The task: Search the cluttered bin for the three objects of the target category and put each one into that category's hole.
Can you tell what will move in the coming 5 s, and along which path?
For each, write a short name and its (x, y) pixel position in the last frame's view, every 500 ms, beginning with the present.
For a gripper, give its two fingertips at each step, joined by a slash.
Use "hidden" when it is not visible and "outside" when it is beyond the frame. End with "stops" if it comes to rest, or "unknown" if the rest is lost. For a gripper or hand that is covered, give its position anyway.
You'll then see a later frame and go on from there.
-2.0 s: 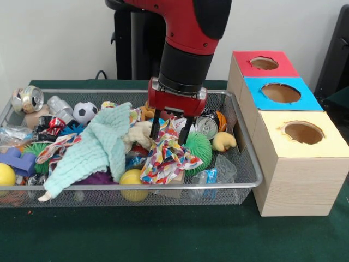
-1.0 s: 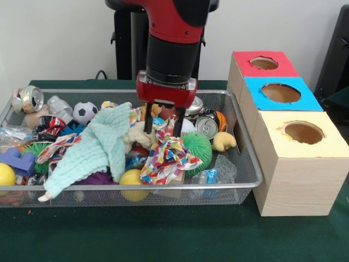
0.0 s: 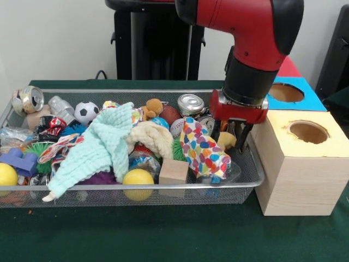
crushed plastic bottle with blue label: (216, 180) (215, 184) (215, 187) (215, 187) (215, 187) (215, 187) (215, 186) (207, 166) (170, 139) (144, 146) (184, 171)
multicolored polka-dot cloth: (203, 151) (199, 156) (199, 159) (200, 159) (200, 159) (200, 159) (199, 159) (181, 155) (175, 155) (176, 156) (172, 156)
gripper: (232, 148)/(214, 146) (226, 187)/(207, 185) (228, 186)/(209, 186) (227, 187)/(211, 186) (227, 187)/(211, 186) (227, 186)/(211, 186) (228, 185)/(212, 185) (229, 169)/(214, 168) (194, 128)/(180, 126) (162, 136)/(147, 133) (202, 165)/(190, 163)

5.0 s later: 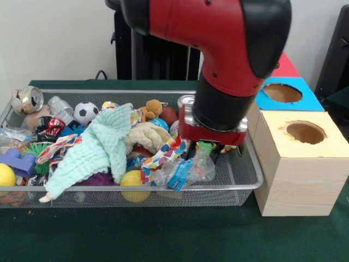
crushed plastic bottle with blue label: (184, 171) (218, 166) (226, 150) (232, 132) (245, 104) (265, 76) (272, 64) (262, 68) (263, 76) (274, 80) (284, 80)
gripper: (202, 165)/(190, 163) (227, 161)/(218, 161) (238, 142)/(228, 142) (244, 124)/(234, 123) (255, 95)/(246, 95) (276, 68)/(270, 67) (281, 58)/(276, 57) (270, 61)/(265, 61) (270, 72)/(265, 72) (284, 74)/(280, 74) (291, 73)/(286, 73)

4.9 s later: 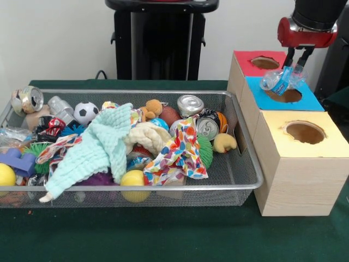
crushed plastic bottle with blue label: (284, 79) (285, 83) (290, 85) stops
gripper: (291, 73)/(286, 73) (291, 75)/(286, 75) (293, 84)/(276, 84) (293, 84)/(276, 83) (289, 76)/(272, 75) (292, 49)/(274, 49) (307, 29)/(289, 29) (322, 33)/(302, 33) (327, 45)/(327, 45) (339, 56)/(339, 56) (337, 67)/(337, 67)

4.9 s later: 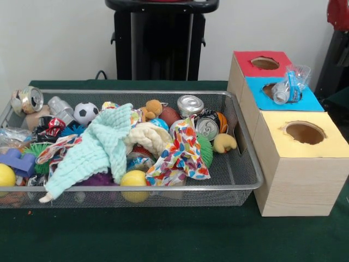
gripper: (339, 63)/(339, 63) (333, 82)/(333, 82) (329, 96)/(329, 96) (325, 100)/(325, 100) (314, 97)/(314, 97) (305, 90)/(305, 90) (304, 87)/(304, 87) (287, 87)/(287, 87) (276, 86)/(276, 86) (274, 88)/(274, 88) (271, 93)/(271, 93)

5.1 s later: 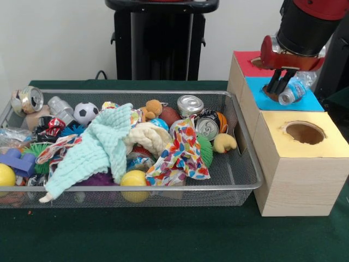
crushed plastic bottle with blue label: (297, 88) (300, 88) (301, 89) (301, 89) (291, 84) stops
gripper: (271, 93)/(271, 93) (272, 96)/(272, 96) (273, 98)/(273, 98) (272, 99)/(272, 99) (262, 91)/(262, 91) (253, 77)/(253, 77) (249, 44)/(249, 44) (268, 25)/(268, 25) (305, 30)/(305, 30) (313, 32)/(313, 32) (305, 33)/(305, 33)

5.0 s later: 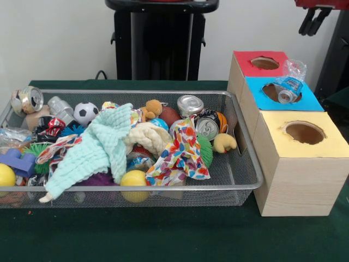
crushed plastic bottle with blue label: (291, 82) (291, 82) (282, 92) (277, 95) hidden hidden hidden hidden hidden hidden hidden
gripper: (303, 35)/(303, 35) (292, 63)/(292, 63) (286, 89)/(286, 89) (277, 106)/(277, 106) (267, 115)/(267, 115) (274, 68)/(274, 68) (289, 34)/(289, 34) (278, 14)/(278, 14) (175, 41)/(175, 41) (83, 79)/(83, 79) (84, 122)/(83, 122)

